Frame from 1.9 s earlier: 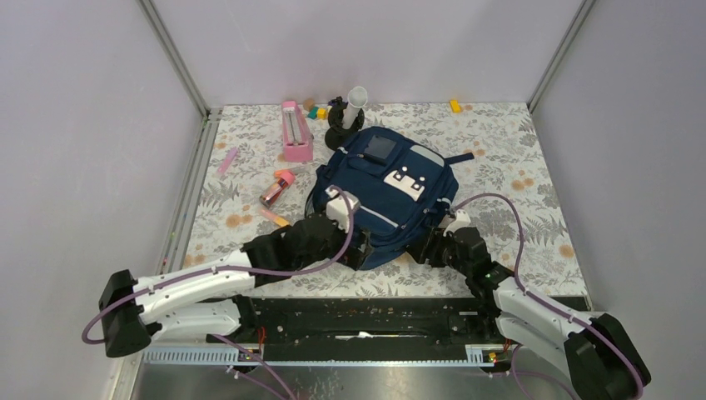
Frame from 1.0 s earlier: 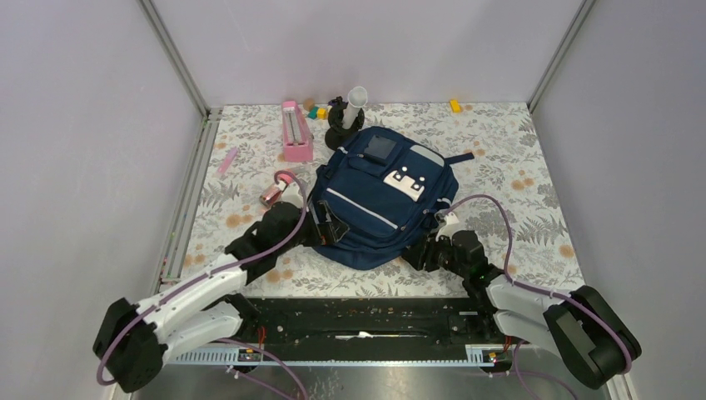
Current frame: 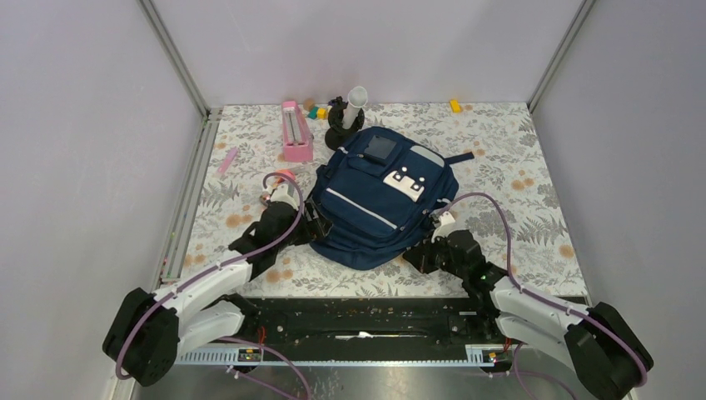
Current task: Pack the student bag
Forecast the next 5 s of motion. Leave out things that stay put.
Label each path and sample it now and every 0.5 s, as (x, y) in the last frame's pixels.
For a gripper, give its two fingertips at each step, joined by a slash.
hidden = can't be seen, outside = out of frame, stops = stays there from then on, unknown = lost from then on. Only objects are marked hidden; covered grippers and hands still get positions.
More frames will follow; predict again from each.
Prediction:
navy blue backpack: (384, 197) (383, 198) (384, 198) (391, 199) (405, 200) stops
robot's left gripper: (309, 229)/(330, 223) (322, 228)/(322, 228) (323, 225)/(323, 225) (332, 231)/(333, 231) (364, 238)/(365, 238) (361, 226)/(385, 232) (331, 240)/(355, 249) (335, 241)/(356, 241) (338, 242)/(359, 241) (337, 244)/(358, 244) (348, 246)/(358, 247)
robot's right gripper: (405, 256)/(405, 256) (403, 257)/(403, 257) (384, 264)/(384, 264) (365, 265)/(365, 265) (393, 265)/(393, 265) (408, 269)/(408, 269) (412, 269)/(412, 269) (405, 274)/(405, 274) (399, 271)/(401, 270) (398, 267)/(400, 266) (391, 266)/(391, 266)

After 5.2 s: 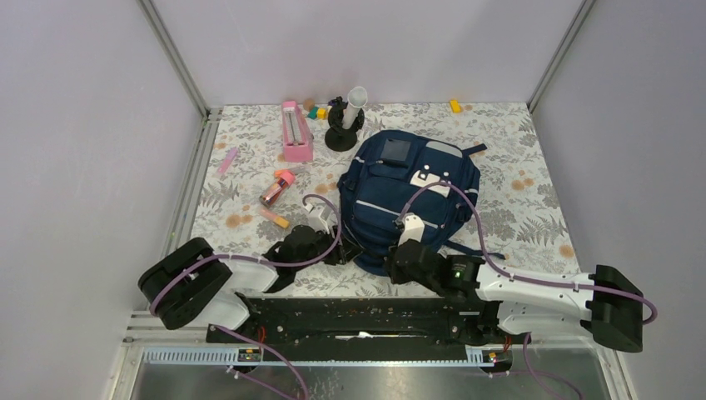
robot's left gripper: (353, 249)/(362, 250) (359, 249)/(373, 253) (335, 240)/(357, 248) (324, 240)/(347, 242) (334, 215)/(356, 209) (348, 214)/(353, 212) (345, 215)/(351, 213) (344, 219)/(347, 218) (350, 223)/(350, 223) (353, 227)/(354, 227) (356, 223)/(357, 223)
robot's right gripper: (385, 266)/(385, 266) (376, 264)/(376, 264) (375, 263)/(375, 263) (364, 258)/(364, 258) (367, 261)/(367, 261) (369, 261)/(369, 261) (373, 260)/(373, 260) (374, 259)/(374, 259) (375, 260)/(375, 260) (377, 264)/(377, 264) (378, 270)/(378, 270)

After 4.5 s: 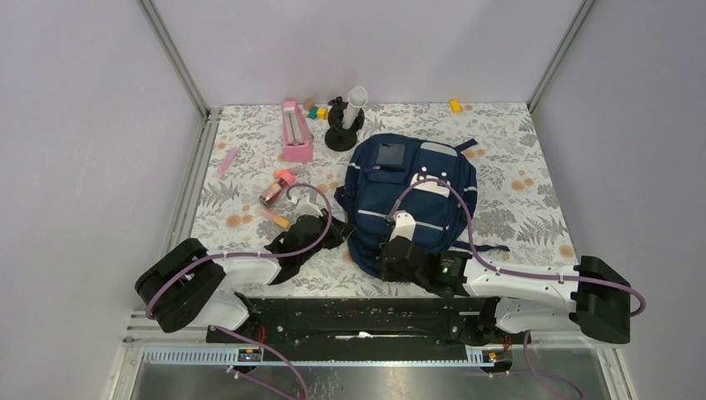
navy blue backpack: (409, 204) (412, 205) (417, 208) (424, 212) (426, 214) (426, 214) (426, 214) (424, 215) (420, 216) (418, 219) (413, 223)
robot's left gripper: (353, 227)/(354, 227) (357, 223)/(357, 223) (362, 228)/(362, 228) (383, 241)/(384, 241) (366, 229)/(383, 226) (349, 215)/(370, 212) (359, 205)/(374, 201) (369, 201)/(370, 201) (363, 210)/(364, 210) (361, 211)/(362, 211) (357, 215)/(358, 215)
robot's right gripper: (377, 264)/(377, 264) (378, 270)/(378, 270) (379, 271)/(379, 271) (393, 271)/(393, 271) (396, 273)/(396, 273) (396, 273)/(396, 273) (396, 273)/(396, 273) (396, 272)/(396, 272) (391, 275)/(391, 275) (375, 278)/(375, 278) (364, 272)/(364, 272)

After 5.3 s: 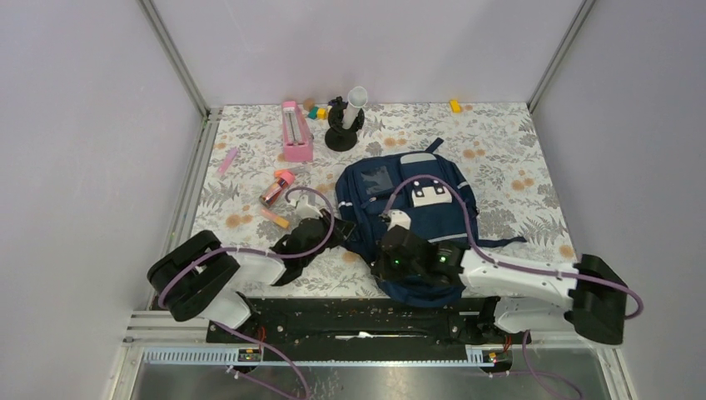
robot's left gripper: (353, 224)/(354, 224) (364, 239)/(365, 238) (363, 245)/(370, 244) (336, 232)/(358, 228) (345, 242)/(364, 238) (361, 243)/(361, 243) (363, 244)/(363, 244) (363, 243)/(363, 243) (363, 243)/(363, 243) (360, 243)/(360, 243) (355, 243)/(355, 242)
robot's right gripper: (373, 270)/(373, 270) (403, 274)/(403, 274) (405, 274)/(405, 274) (408, 275)/(408, 275) (408, 275)/(408, 275) (408, 277)/(408, 277) (397, 285)/(397, 285) (388, 286)/(388, 286) (378, 278)/(378, 278) (370, 273)/(370, 273) (361, 268)/(361, 268)

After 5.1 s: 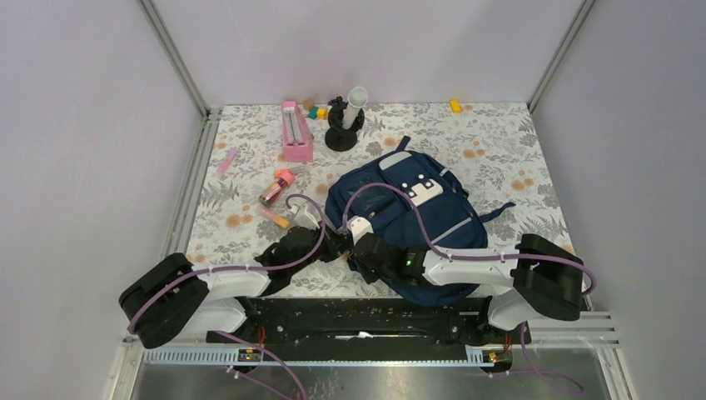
navy blue backpack: (408, 225) (406, 226) (402, 227) (395, 226) (392, 223) (389, 223) (370, 227) (342, 235) stops
robot's left gripper: (355, 243)/(355, 243) (354, 242)/(355, 242) (347, 245)/(348, 245) (337, 232)/(337, 231) (324, 207)/(338, 203) (313, 196)/(336, 192) (312, 183)/(336, 185) (320, 193)/(343, 203) (315, 209)/(339, 218) (301, 205)/(327, 209) (297, 204)/(323, 208)
robot's right gripper: (360, 266)/(360, 266) (358, 264)/(358, 264) (360, 245)/(381, 227) (407, 237)/(435, 232) (429, 229)/(458, 233) (428, 235)/(452, 240) (391, 247)/(411, 249) (374, 251)/(400, 247) (405, 242)/(429, 236) (395, 209)/(409, 217) (397, 206)/(405, 216)

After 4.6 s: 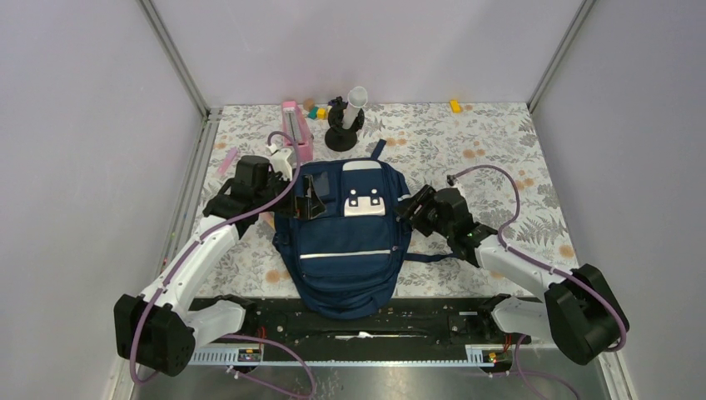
robot's left gripper: (299, 204)/(325, 208) (297, 204)/(323, 208) (296, 206)/(322, 212) (313, 212)/(337, 226) (343, 244)/(358, 275) (343, 251)/(353, 274) (346, 259)/(346, 260) (347, 257)/(348, 258) (348, 255)/(349, 256) stops
robot's right gripper: (395, 208)/(406, 217) (395, 207)/(403, 218) (397, 210)/(402, 217) (403, 212)/(404, 214) (402, 213)/(406, 217) (401, 212)/(406, 218) (404, 210)/(406, 212) (408, 217)/(410, 218) (403, 223)/(404, 224) (404, 233)/(404, 234) (405, 239)/(405, 240)

